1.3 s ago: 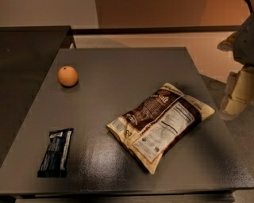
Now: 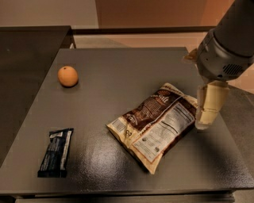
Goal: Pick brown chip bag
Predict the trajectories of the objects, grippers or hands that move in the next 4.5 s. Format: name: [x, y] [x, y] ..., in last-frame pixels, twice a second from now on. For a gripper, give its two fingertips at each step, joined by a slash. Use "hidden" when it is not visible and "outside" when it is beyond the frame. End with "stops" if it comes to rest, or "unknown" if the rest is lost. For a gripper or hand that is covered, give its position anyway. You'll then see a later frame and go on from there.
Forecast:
brown chip bag: [158, 124] [158, 124] [158, 124] [158, 124] [158, 124] [159, 123] [159, 121] [159, 113] [158, 102] [156, 93]
robot gripper: [184, 59]/[200, 128] [171, 67]/[196, 130] [164, 76]/[197, 133] [160, 84]/[198, 138] [157, 89]/[194, 142] [157, 97]/[181, 136] [162, 106]/[173, 127] [162, 100]/[170, 113] [162, 89]/[168, 99] [162, 80]/[167, 90]

